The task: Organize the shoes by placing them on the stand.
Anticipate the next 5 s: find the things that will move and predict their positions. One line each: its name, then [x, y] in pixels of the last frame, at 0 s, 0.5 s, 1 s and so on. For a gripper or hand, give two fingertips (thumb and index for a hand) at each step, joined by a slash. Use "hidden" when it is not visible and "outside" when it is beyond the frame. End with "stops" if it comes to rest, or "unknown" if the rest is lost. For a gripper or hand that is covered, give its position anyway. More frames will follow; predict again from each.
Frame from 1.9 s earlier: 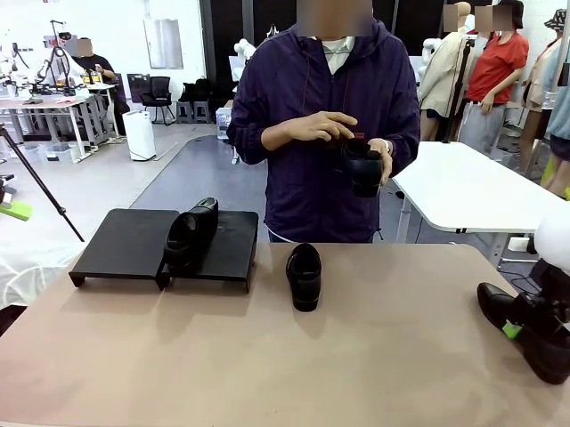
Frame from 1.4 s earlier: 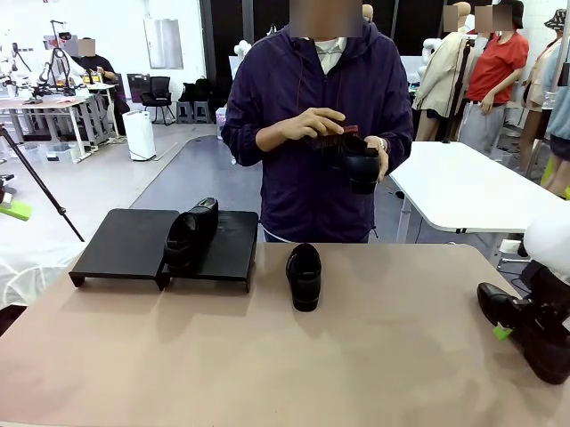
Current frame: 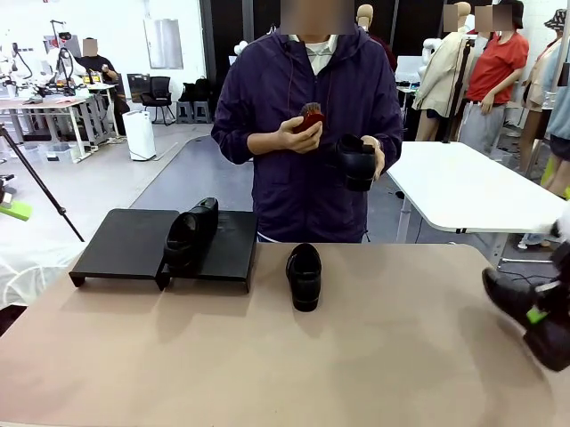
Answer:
black leather shoe with buckle: [533, 320] [558, 251] [561, 243] [548, 257] [554, 265] [566, 251] [552, 258] [450, 286] [342, 330] [286, 367] [276, 362]
black leather shoe: [354, 162] [353, 160] [354, 162] [357, 252] [352, 281] stops
red wooden shoe brush: [310, 117] [310, 122] [313, 125] [313, 131] [317, 136] [320, 140] [320, 137] [320, 134] hidden [311, 133] [322, 136]
hand on the left: [303, 119]/[321, 124] [303, 124]/[321, 129] [305, 127]/[322, 133] [305, 133]/[322, 140] [308, 138]/[325, 145] [312, 141]/[329, 149] [312, 139]/[329, 146] [312, 136]/[330, 142] outside [304, 134]/[321, 141] [316, 138]/[333, 144]
hand on the right: [362, 139]/[375, 177] [362, 137]/[373, 174] [366, 140]/[377, 178] [370, 237]/[380, 262] [364, 273]/[375, 301] [364, 271]/[375, 296] [378, 235]/[381, 258] [356, 239]/[365, 244] outside outside outside
robot's right gripper: [530, 321]/[529, 321] outside outside [555, 260]/[553, 260] outside/[568, 270] outside [568, 261]/[568, 260] [411, 265]/[409, 264] [293, 311]/[291, 311] [270, 362]/[267, 362] [252, 357]/[250, 357]

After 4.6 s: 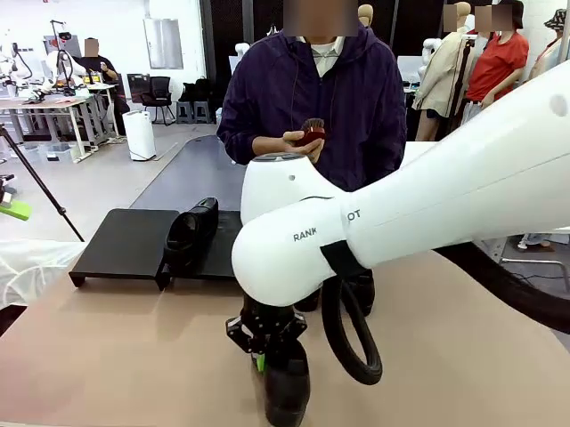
black leather shoe with buckle: [281, 374] [275, 359] [271, 356] [271, 357] stops
red wooden shoe brush: [311, 133] [325, 137] [343, 137] [360, 132] [362, 133] hidden [343, 142] [342, 142] stops
hand on the left: [304, 134]/[321, 141] [319, 139]/[335, 144] [336, 140]/[354, 146] [353, 134]/[370, 141] [355, 136]/[374, 142] outside [338, 147]/[355, 147] stops
robot's right gripper: [264, 366]/[262, 366] [253, 355]/[251, 355] [249, 356]/[247, 356] [252, 356]/[246, 356] [264, 352]/[234, 352] [274, 323]/[222, 320] [409, 254]/[350, 252] outside/[557, 240] outside outside outside

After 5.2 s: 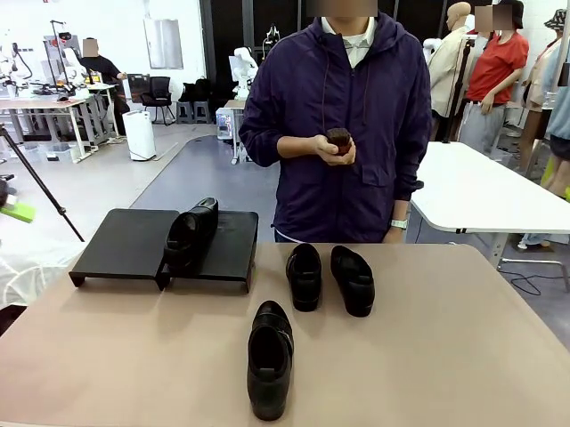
black leather shoe with buckle: [270, 360] [270, 360] [270, 360] [270, 360] [270, 360] [270, 360] [270, 360] [270, 360] [273, 351] [267, 302] [240, 230]
robot's left gripper: [29, 216]/outside [195, 295]/[143, 318] [241, 297]/[188, 316] [246, 325]/[192, 333] [260, 337]/[212, 334] [265, 353]/[220, 350] [265, 362]/[227, 358] [257, 362]/[242, 360] [253, 360]/[251, 360] [259, 302]/[257, 302] [212, 240]/[210, 240]

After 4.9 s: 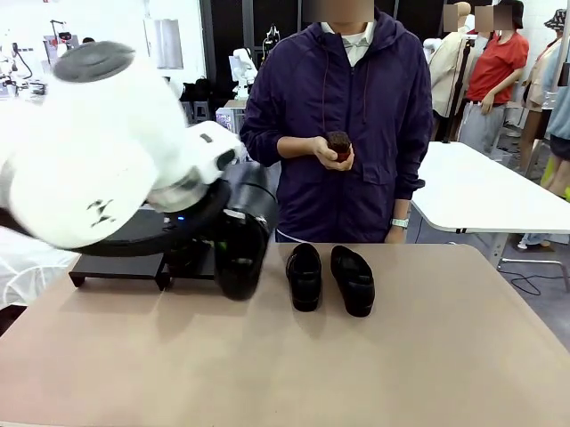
black leather shoe with buckle: [246, 230] [218, 232] [216, 220] [222, 204] [228, 202] [229, 218] [226, 225] [227, 231] [226, 236] stops
robot's left gripper: [224, 245]/[222, 245] [189, 247]/[187, 247] [191, 247]/[189, 247] [200, 228]/[198, 228] [213, 210]/[212, 211] [211, 225]/[209, 225] [214, 233]/[212, 233] [214, 234]/[210, 235] [224, 230]/[203, 231] [237, 211]/[202, 209] [188, 227]/[155, 224]

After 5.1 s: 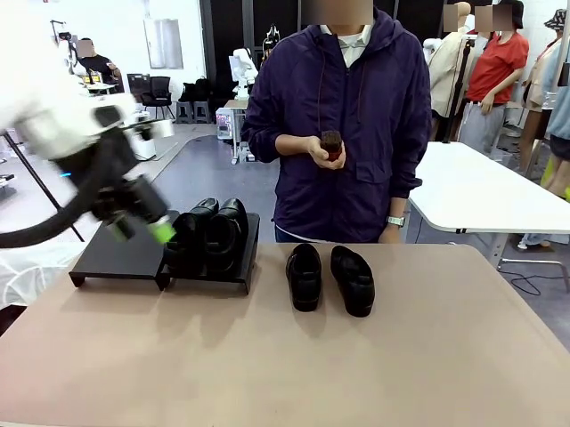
robot's left gripper: [160, 240]/[126, 238] [6, 233]/outside outside stops
robot's right gripper: outside outside outside outside outside [548, 265]/[500, 251] [371, 267]/[328, 259] [353, 267]/[311, 259] [353, 264]/[313, 255] [344, 264]/[308, 257] [336, 268]/[301, 261]

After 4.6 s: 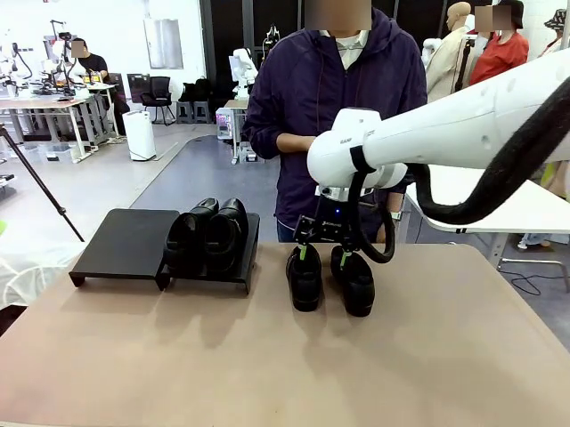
black leather shoe: [304, 277] [304, 277] [304, 277] [304, 277] [304, 277] [303, 277] [301, 257] [318, 275] [312, 289] [311, 292] [271, 321]
hand on the left: [327, 159]/[343, 153] [329, 159]/[345, 152] [332, 158]/[348, 152] [334, 157]/[350, 151] [335, 157]/[351, 151] outside outside [342, 168]/[357, 161] stops
robot's right gripper: [340, 264]/[304, 257] [338, 269]/[303, 262] [339, 277]/[304, 270] [333, 280]/[305, 275] [324, 280]/[312, 278] [320, 279]/[318, 279] [319, 257]/[317, 256] [345, 265]/[343, 264] [332, 294]/[330, 293] [333, 298]/[331, 297] [304, 316]/[302, 315]

